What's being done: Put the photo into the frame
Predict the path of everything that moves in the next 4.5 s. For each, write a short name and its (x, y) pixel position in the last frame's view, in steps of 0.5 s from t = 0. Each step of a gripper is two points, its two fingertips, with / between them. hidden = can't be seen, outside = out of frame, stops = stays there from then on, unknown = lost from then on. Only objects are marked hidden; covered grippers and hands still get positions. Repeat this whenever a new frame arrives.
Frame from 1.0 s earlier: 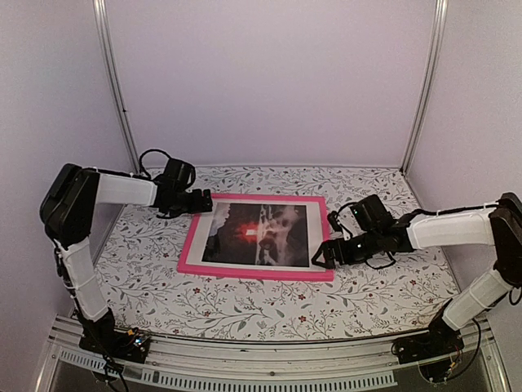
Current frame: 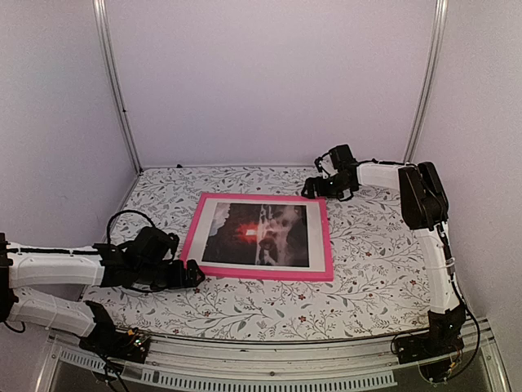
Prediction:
robot's left gripper: (177, 282)/(204, 277) (184, 274)/(211, 269) (199, 250)/(227, 246) (216, 228)/(243, 228) (213, 235)/(240, 236) (183, 199)/(214, 200) (140, 193)/(172, 189) (138, 198)/(169, 195) (131, 196)/(161, 192) (133, 196)/(163, 193)
robot's right gripper: (302, 194)/(323, 194) (306, 205)/(325, 203) (325, 234)/(343, 234) (313, 270)/(333, 267) (309, 285)/(331, 279) (327, 235)/(354, 232) (353, 205)/(381, 204) (376, 187)/(405, 188) stops

